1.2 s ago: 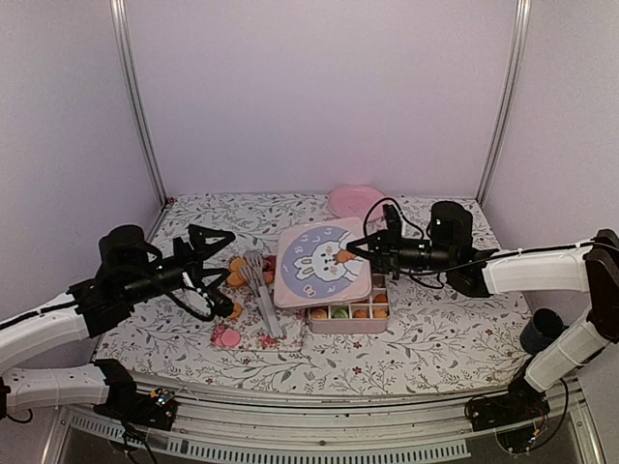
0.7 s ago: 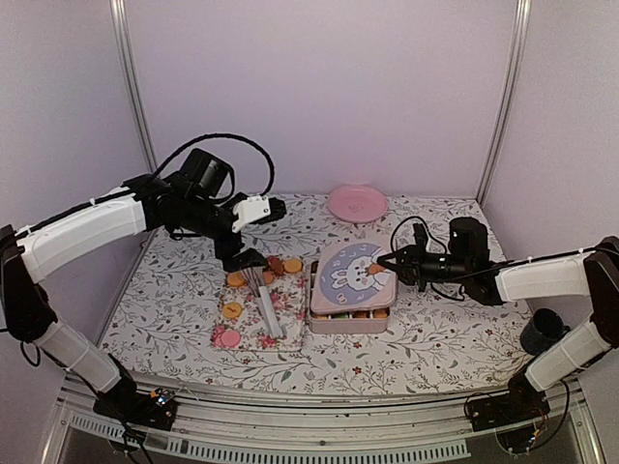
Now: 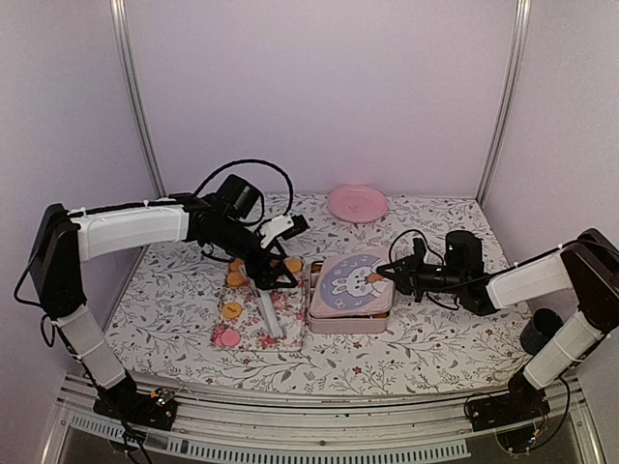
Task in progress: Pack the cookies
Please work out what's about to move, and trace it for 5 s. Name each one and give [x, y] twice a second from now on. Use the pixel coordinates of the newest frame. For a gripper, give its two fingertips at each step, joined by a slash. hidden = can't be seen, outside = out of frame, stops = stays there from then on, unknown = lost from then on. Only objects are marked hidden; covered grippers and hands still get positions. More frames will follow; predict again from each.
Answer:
pink tin lid with bunny picture: [352, 283] [353, 271] [343, 283] [344, 285] [346, 284] stops
robot's left gripper: [285, 258]/[296, 285] [288, 266]/[299, 291] [291, 266]/[304, 288] [295, 271]/[308, 293] [296, 269]/[308, 291] [297, 270]/[309, 291] [297, 270]/[310, 291] [288, 261]/[298, 276] [295, 280]/[304, 298] [299, 285]/[307, 304] [292, 280]/[302, 302]
robot's right gripper: [378, 270]/[379, 273] [380, 260]/[381, 263] [369, 274]/[370, 277] [369, 281]/[373, 294] [361, 267]/[381, 285] [380, 282]/[407, 292] [384, 280]/[404, 286] [381, 276]/[393, 278] [382, 272]/[392, 273] [378, 268]/[387, 268] [377, 266]/[384, 266]

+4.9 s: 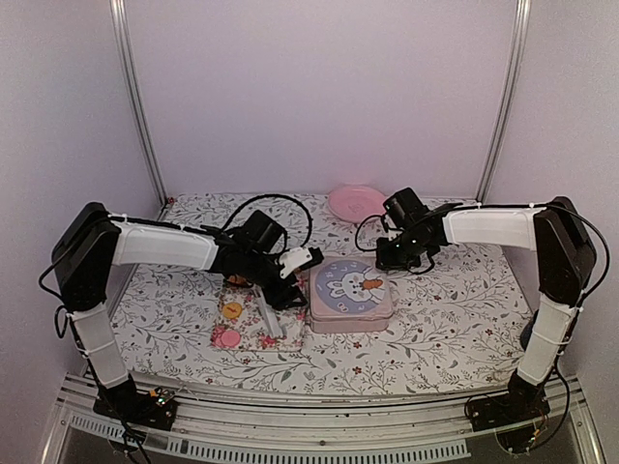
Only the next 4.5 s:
robot's left gripper: [295, 282]/[304, 302] [303, 266]/[315, 293] [300, 265]/[314, 285] [301, 257]/[317, 281] [299, 250]/[314, 274] [266, 240]/[284, 260] [201, 235]/[221, 251] [161, 250]/[187, 259] [152, 247]/[182, 258] [154, 261]/[184, 271]
robot's right gripper: [377, 265]/[384, 266] [377, 265]/[384, 266] [377, 261]/[385, 262] [381, 268]/[387, 269] [392, 268]/[402, 268] [386, 305]/[394, 306] [368, 264]/[400, 268] [445, 232]/[480, 240] [486, 250]/[520, 259] [478, 237]/[511, 241]

